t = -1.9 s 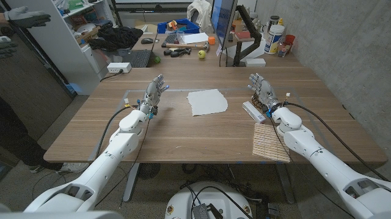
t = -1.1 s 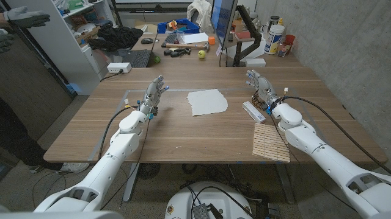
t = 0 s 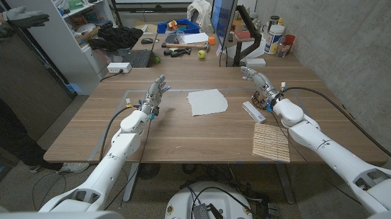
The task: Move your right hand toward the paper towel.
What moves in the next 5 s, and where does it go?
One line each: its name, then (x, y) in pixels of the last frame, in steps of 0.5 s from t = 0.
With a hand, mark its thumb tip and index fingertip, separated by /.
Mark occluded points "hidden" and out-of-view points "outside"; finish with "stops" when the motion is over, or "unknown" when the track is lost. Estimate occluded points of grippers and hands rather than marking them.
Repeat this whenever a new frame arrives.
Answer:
right robot hand: (243, 78)/(242, 68) (240, 76)/(238, 66) (237, 75)/(234, 65) (233, 73)/(228, 64) (228, 70)/(223, 64) (222, 70)/(218, 65) (218, 72)/(214, 67) (214, 76)/(211, 70) (210, 79)/(207, 73) (206, 82)/(204, 76) (204, 85)/(201, 79)

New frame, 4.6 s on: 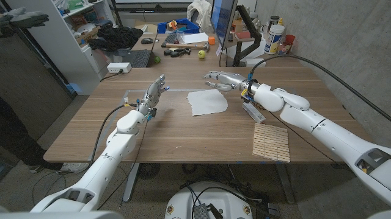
right robot hand: (205, 83)/(203, 77) (203, 86)/(200, 80) (202, 88)/(199, 82) (200, 89)/(197, 84) (197, 91)/(195, 86) (195, 93)/(193, 87) (195, 94)/(192, 89) (195, 95)/(193, 89) stops

